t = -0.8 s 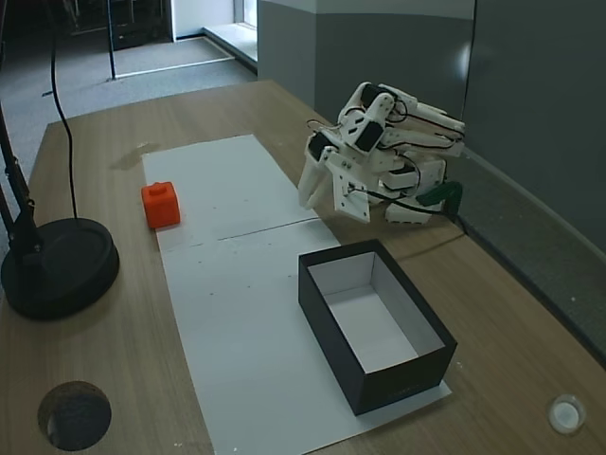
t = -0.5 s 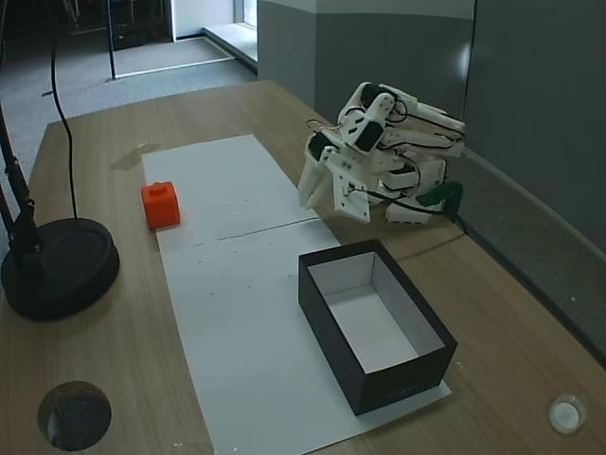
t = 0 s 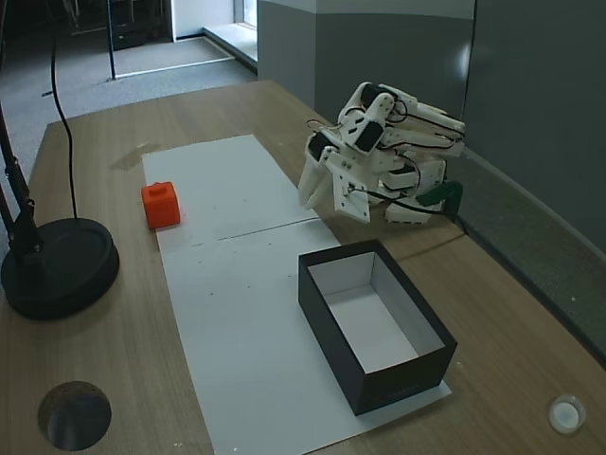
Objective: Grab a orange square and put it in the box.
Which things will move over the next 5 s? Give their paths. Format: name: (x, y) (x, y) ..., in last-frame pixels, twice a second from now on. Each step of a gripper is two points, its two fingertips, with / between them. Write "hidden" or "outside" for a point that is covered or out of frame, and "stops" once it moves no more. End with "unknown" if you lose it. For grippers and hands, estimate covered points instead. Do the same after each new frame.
orange cube: (161, 205) (161, 205) (161, 205) (161, 205) (161, 205) (161, 205) (236, 197) (310, 189) (371, 190) (366, 216) (361, 240)
white robot gripper: (301, 205)/(308, 209) (288, 198)/(294, 201) (235, 191)/(255, 196) (183, 183)/(216, 191) (131, 175)/(176, 186) (134, 193)/(172, 209) (218, 192)/(245, 199) (303, 190)/(317, 190) (372, 196)/(376, 191) (365, 225)/(371, 217) (358, 250)/(365, 240)

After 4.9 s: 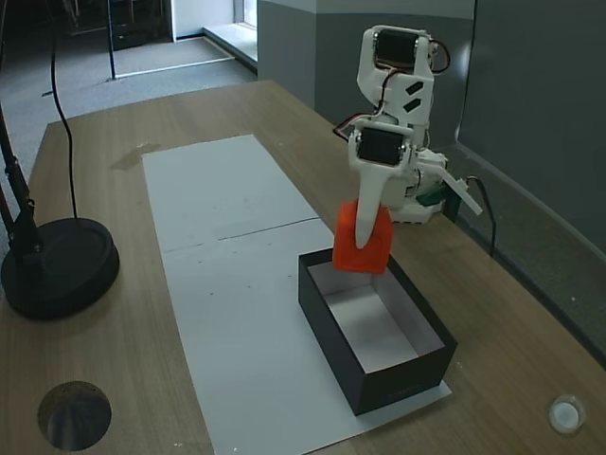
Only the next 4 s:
orange cube: (363, 238) (355, 249) (348, 261) (363, 261) (378, 260) (386, 308) (389, 338) (390, 345) (390, 345)
white robot gripper: (360, 247)/(366, 238) (352, 258)/(359, 248) (343, 269)/(352, 258) (360, 271)/(366, 260) (376, 271)/(379, 260) (377, 273)/(381, 262) (309, 197)/(315, 197) (274, 133)/(279, 138) (276, 128)/(279, 134)

